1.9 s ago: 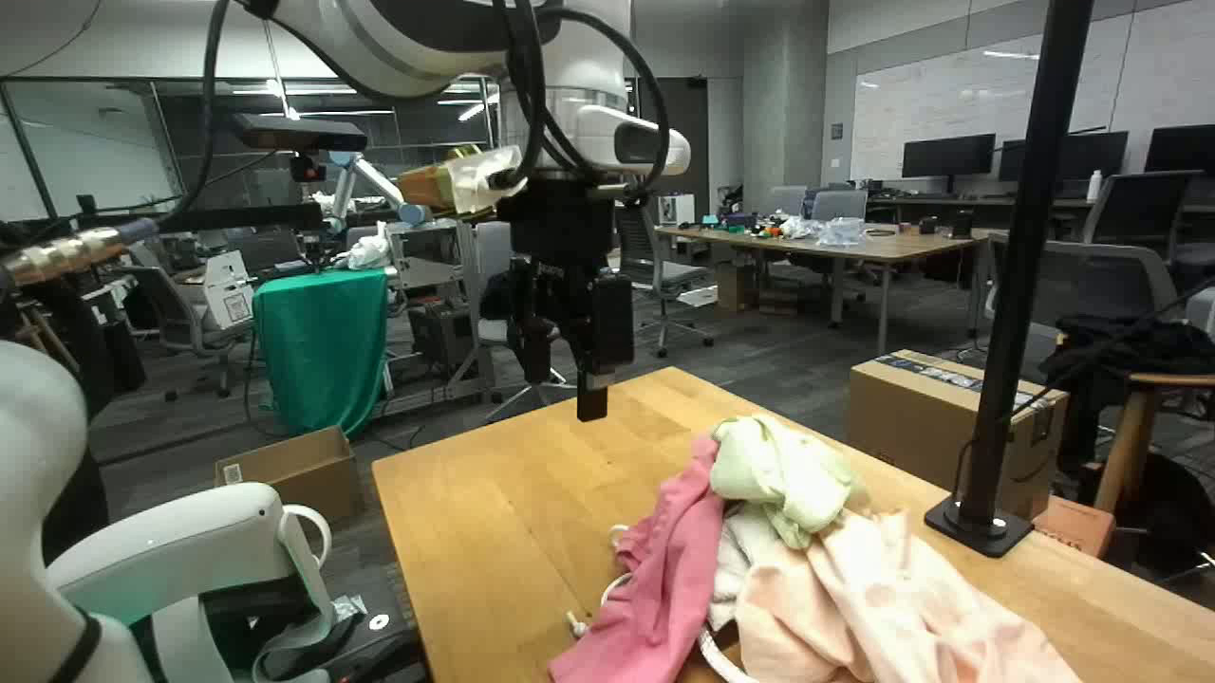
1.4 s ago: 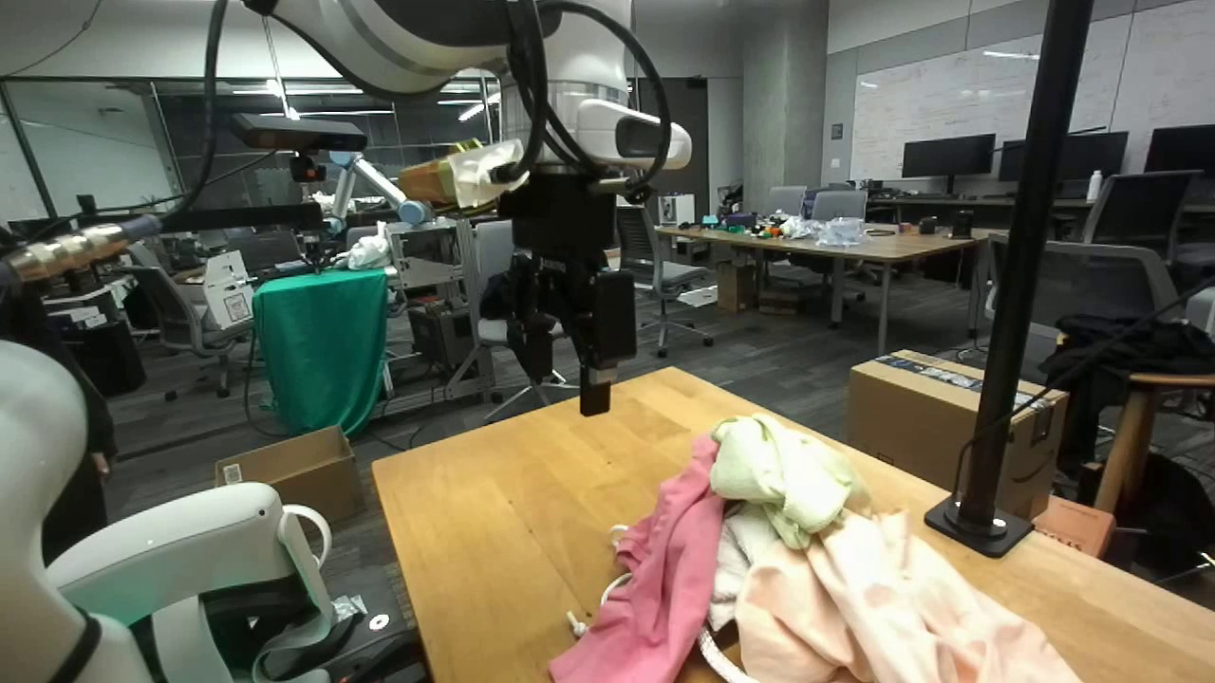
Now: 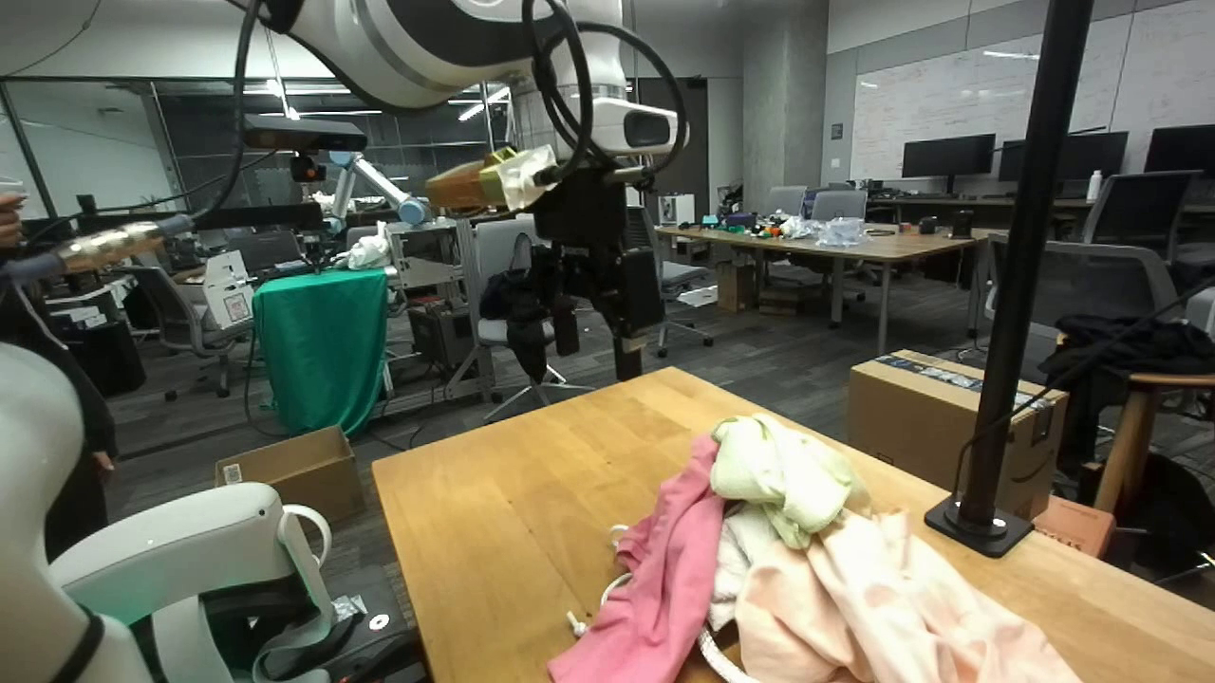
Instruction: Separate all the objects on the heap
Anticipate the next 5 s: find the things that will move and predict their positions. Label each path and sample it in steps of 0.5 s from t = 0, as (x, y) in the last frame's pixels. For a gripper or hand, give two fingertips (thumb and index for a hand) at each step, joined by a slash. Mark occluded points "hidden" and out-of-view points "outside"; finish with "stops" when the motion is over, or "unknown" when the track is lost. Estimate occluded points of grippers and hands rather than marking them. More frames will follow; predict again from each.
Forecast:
light green cloth: (784, 476) (784, 476) (784, 476) (784, 477) (784, 478) (790, 483) (797, 481) (799, 442) (752, 374) (683, 324) (623, 323)
human hand on the right: (6, 188)/(27, 199) (10, 229)/(33, 238) (15, 275)/(36, 285) (17, 276)/(39, 290) (19, 277)/(42, 294) (17, 277)/(34, 294) outside outside outside (15, 93)/(59, 120) (64, 118)/(102, 136)
gripper: (631, 377)/(572, 356) (657, 377)/(598, 362) (710, 399)/(647, 388) (787, 422)/(719, 415) (812, 452)/(743, 443) (822, 473)/(772, 464) (810, 473)/(800, 471) (807, 405)/(801, 404) (750, 304)/(745, 304) (687, 241)/(682, 242) (617, 243)/(612, 244)

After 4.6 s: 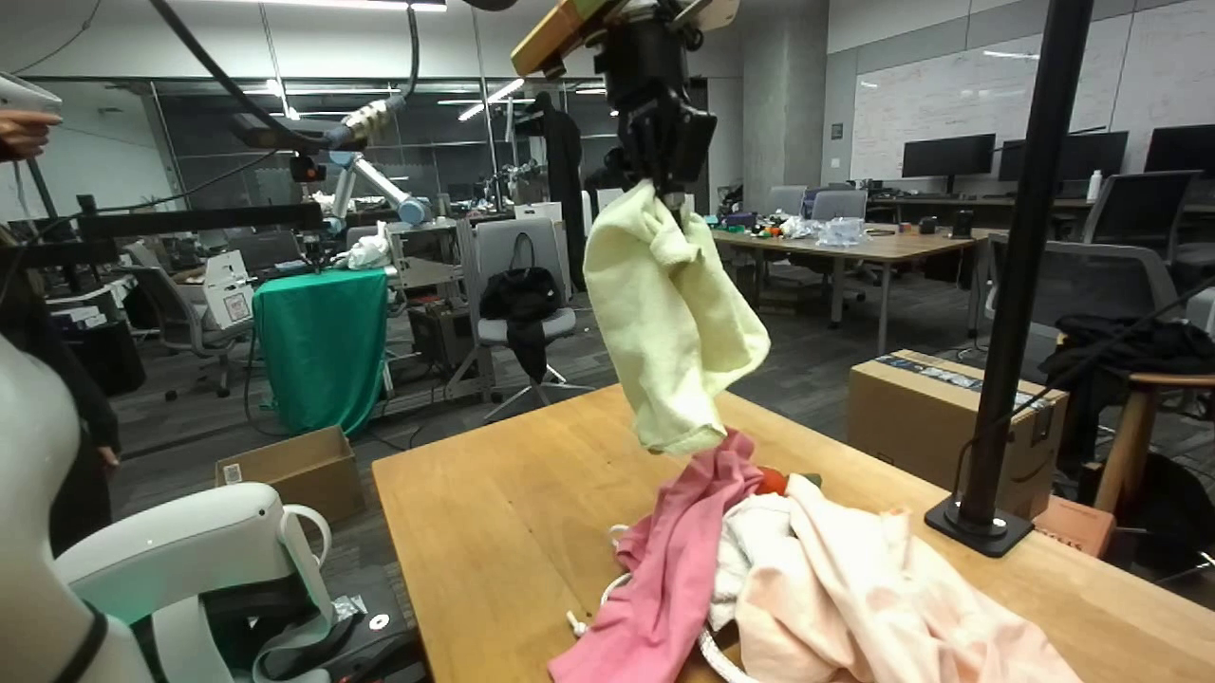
light green cloth: (668, 315) (611, 326) (554, 336) (576, 351) (609, 365) (643, 380) (650, 396) stops
human hand on the right: (15, 93)/(59, 120) (77, 124)/(113, 140) (138, 155)/(167, 160) (139, 167)/(167, 168) (130, 176)/(158, 174) (122, 185)/(149, 180) (57, 211)/(87, 217) outside outside outside outside
gripper: (675, 236)/(670, 237) (600, 249)/(594, 250) (553, 279)/(549, 280) (583, 289)/(579, 288) (604, 288)/(601, 287) (638, 289)/(624, 282) (660, 333)/(626, 329) (690, 378)/(651, 383) (728, 443)/(682, 437) (730, 486)/(684, 469) (814, 492)/(763, 468)

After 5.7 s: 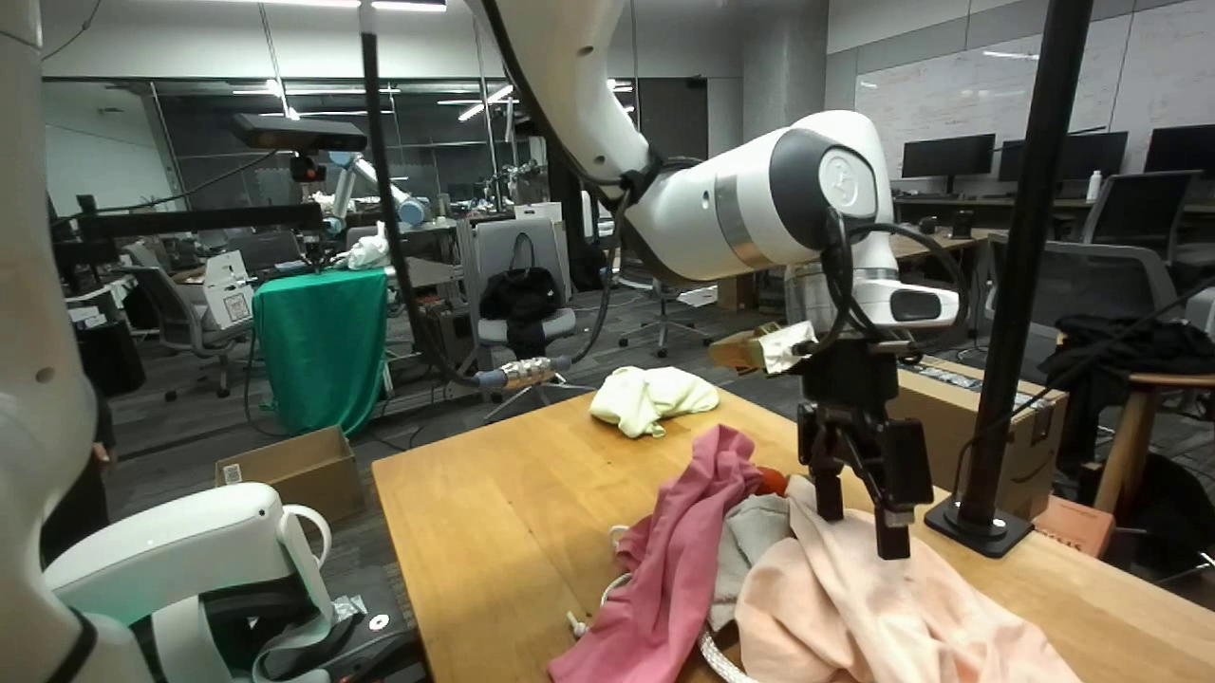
peach cloth: (881, 607) (881, 607) (880, 607) (879, 607) (879, 608) (882, 609) (906, 604) (981, 573) (1069, 504) (1114, 473) (1162, 520)
gripper: (896, 556)/(835, 521) (953, 597)/(868, 557) (885, 596)/(819, 545) (847, 600)/(820, 547) (838, 623)/(849, 575) (845, 627)/(855, 604) (874, 615)/(876, 607) (999, 513)/(999, 506) (1122, 409)/(1122, 400) outside outside

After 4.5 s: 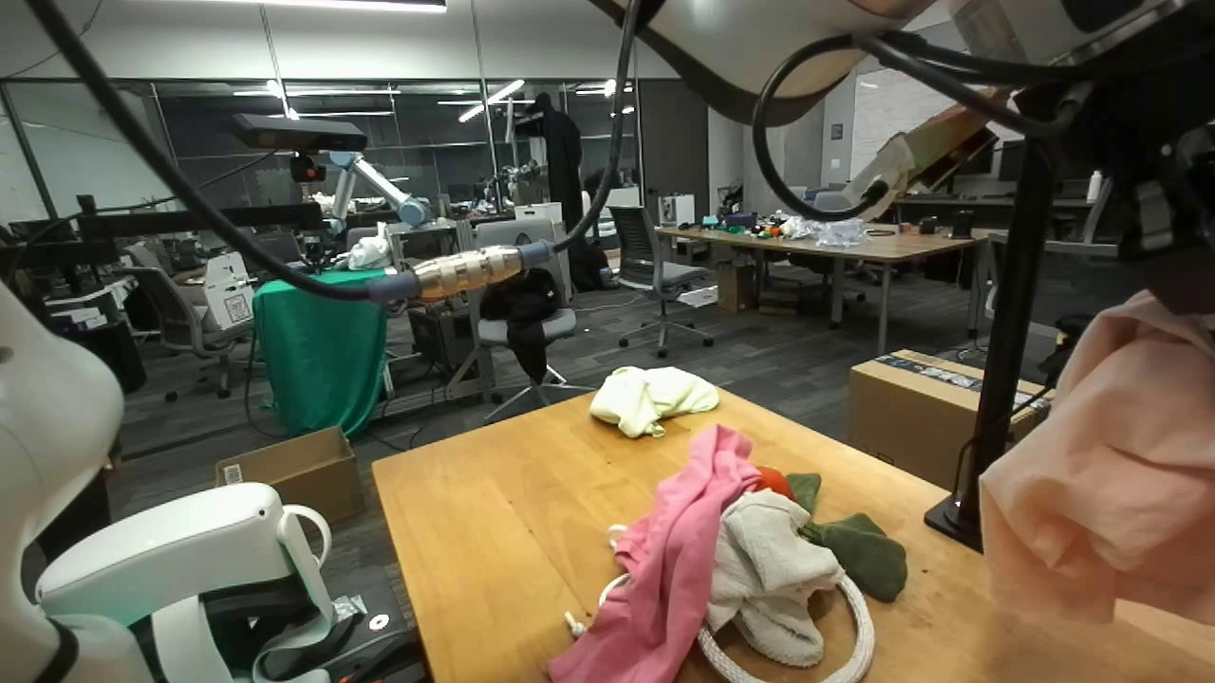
peach cloth: (1118, 472) (1162, 520) hidden hidden (1162, 649) stops
gripper: outside outside outside outside (1108, 478)/(1097, 398) (855, 501)/(847, 433) (699, 515)/(685, 459) (636, 516)/(603, 477) (672, 508)/(619, 487) (704, 498)/(650, 481) (737, 502)/(684, 489)

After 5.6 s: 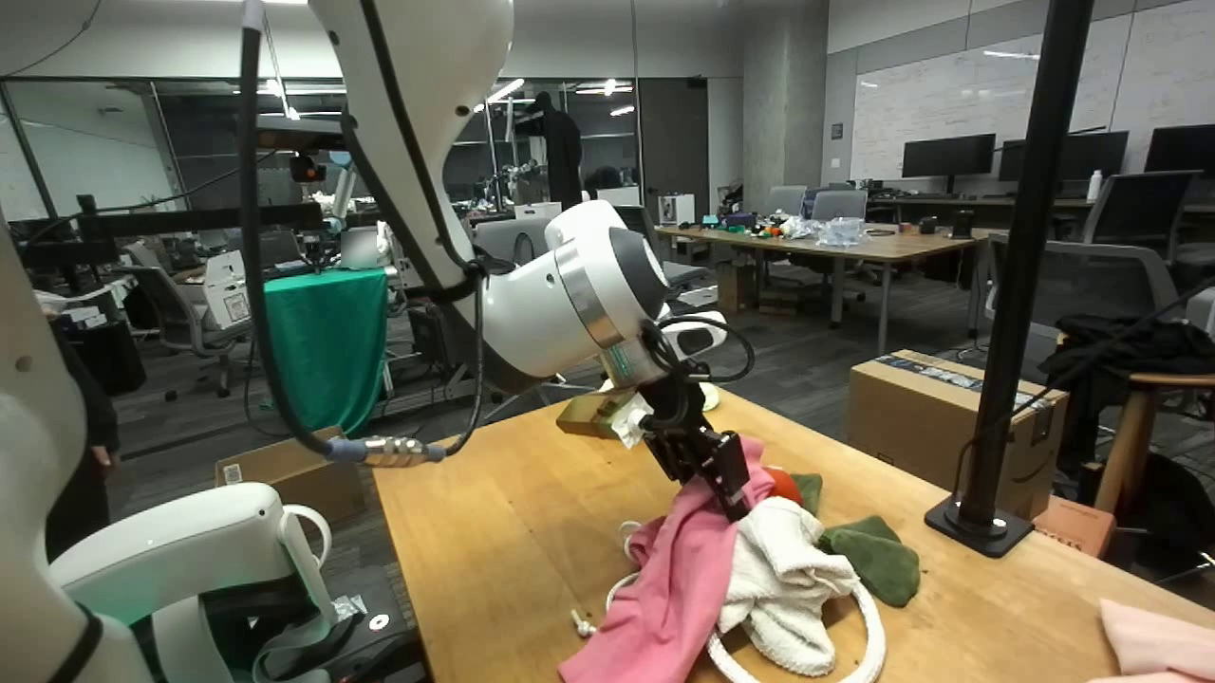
pink cloth: (678, 573) (693, 569) (748, 508) (837, 436) (944, 475) (1059, 578) (1150, 666) hidden hidden hidden hidden
gripper: (740, 518)/(710, 510) (742, 517)/(734, 515) (805, 435)/(797, 433) (898, 354)/(888, 351) (1026, 407)/(1013, 401) outside outside outside outside outside outside

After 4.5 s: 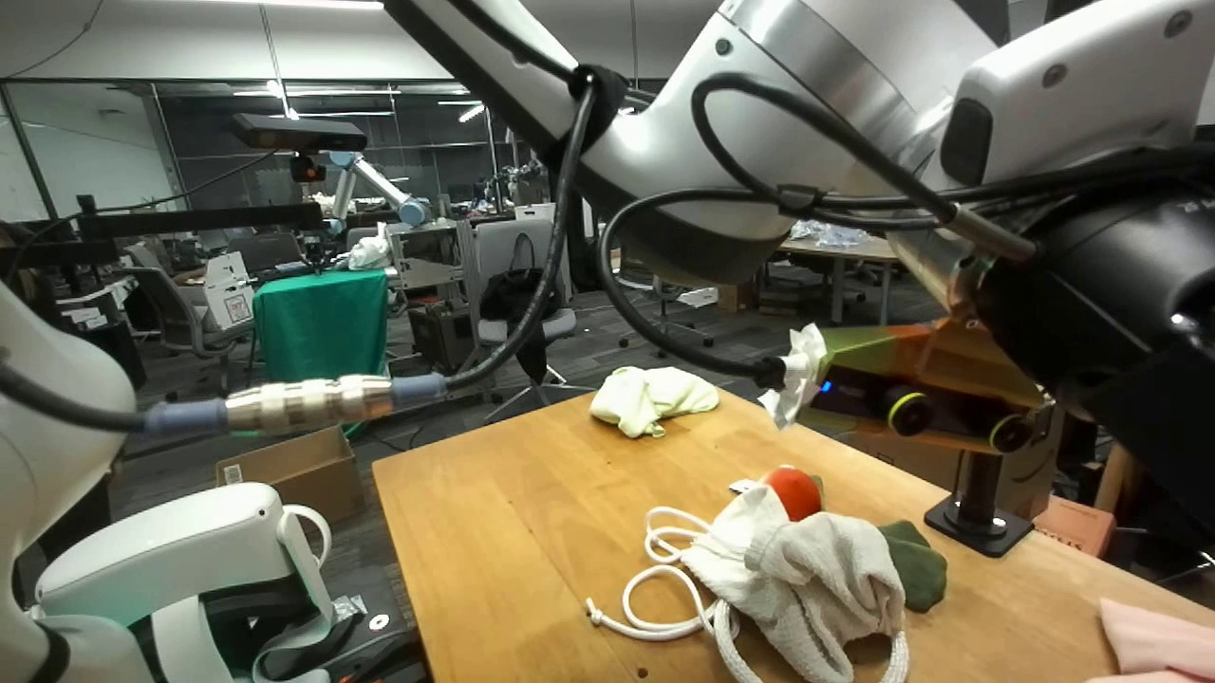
white drawstring bag: (786, 584) (786, 584) (786, 584) (786, 584) (786, 584) (789, 584) (791, 584) (794, 588) (794, 590) (792, 587) (807, 545)
gripper: outside outside (1048, 604)/(1024, 561) (895, 569)/(855, 529) (802, 515)/(751, 484) (767, 538)/(702, 504) (806, 560)/(735, 522) (838, 570)/(765, 529) (834, 589)/(787, 560) (810, 580)/(800, 573) (821, 509)/(811, 503)

